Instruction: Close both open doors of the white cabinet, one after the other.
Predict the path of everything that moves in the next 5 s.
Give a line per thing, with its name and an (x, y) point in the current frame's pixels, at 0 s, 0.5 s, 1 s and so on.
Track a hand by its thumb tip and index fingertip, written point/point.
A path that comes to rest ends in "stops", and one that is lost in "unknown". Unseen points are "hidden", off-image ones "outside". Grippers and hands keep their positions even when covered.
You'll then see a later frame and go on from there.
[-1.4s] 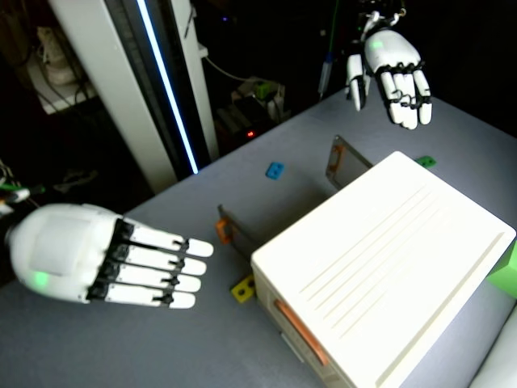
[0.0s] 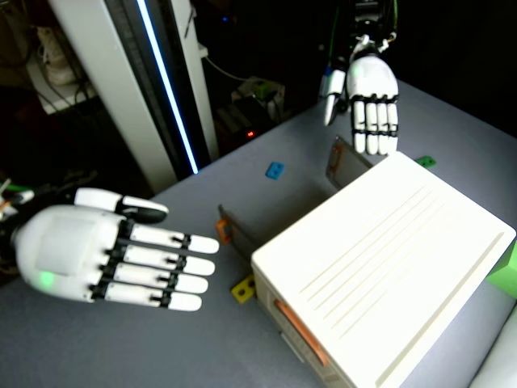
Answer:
translucent cabinet door with orange handle: (352, 171) (349, 173) (344, 180) (341, 186) (341, 191) (341, 196) hidden hidden hidden hidden hidden
left robot hand: (168, 213)/(219, 247) (169, 214)/(219, 248) (169, 214)/(219, 249) (169, 214)/(219, 250) (169, 214)/(219, 250) (169, 213)/(219, 250) (169, 213)/(219, 249) (170, 206)/(221, 239) (174, 197)/(226, 226) (183, 201)/(234, 229) (191, 197)/(243, 223)
right robot hand: (326, 125)/(360, 153) (322, 129)/(353, 157) (316, 132)/(346, 162) (310, 135)/(339, 166) (305, 139)/(332, 171) (301, 142)/(325, 175) (295, 141)/(317, 175) (295, 132)/(320, 164) (311, 117)/(345, 143) (326, 111)/(369, 133) (326, 110)/(370, 130)

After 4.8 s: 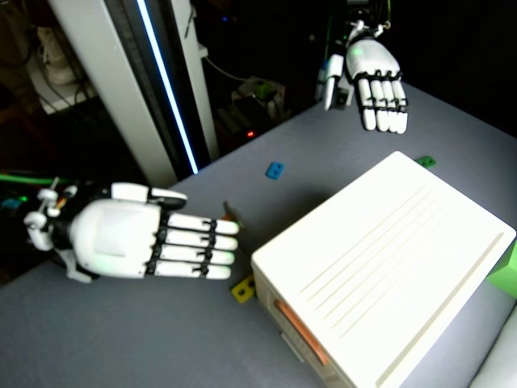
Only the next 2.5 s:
translucent cabinet door with orange handle: (244, 237) (255, 231) (265, 228) (272, 227) hidden hidden
left robot hand: (187, 200)/(239, 228) (197, 192)/(250, 215) (207, 188)/(261, 208) (219, 185)/(273, 202) (230, 189)/(284, 207) (216, 168)/(274, 185)

